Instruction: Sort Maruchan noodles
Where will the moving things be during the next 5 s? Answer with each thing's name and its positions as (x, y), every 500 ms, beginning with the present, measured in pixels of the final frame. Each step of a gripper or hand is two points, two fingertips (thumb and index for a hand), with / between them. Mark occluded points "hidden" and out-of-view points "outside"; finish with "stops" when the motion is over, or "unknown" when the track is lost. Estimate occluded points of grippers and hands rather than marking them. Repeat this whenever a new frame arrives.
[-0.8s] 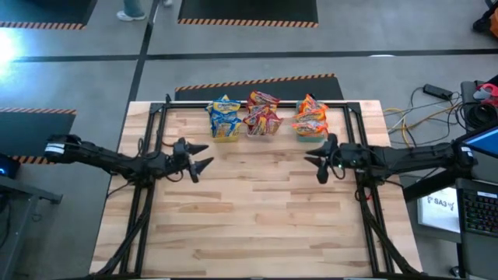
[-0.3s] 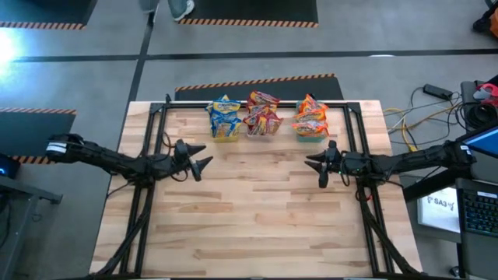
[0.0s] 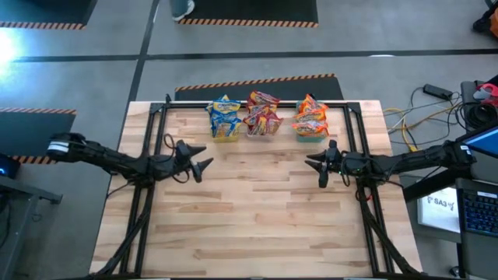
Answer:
human hand: outside outside outside outside outside outside (209, 12)/(198, 18) (211, 12)/(202, 18) (214, 13)/(208, 17) (216, 13)/(213, 16) outside
robot's left gripper: (207, 148)/(213, 158) (212, 148)/(218, 158) (204, 142)/(209, 151) (198, 138)/(202, 147) (190, 132)/(192, 141) (179, 127)/(179, 134) stops
robot's right gripper: (304, 161)/(306, 158) (304, 161)/(306, 157) (305, 160)/(306, 156) (309, 155)/(310, 151) (314, 151)/(315, 147) stops

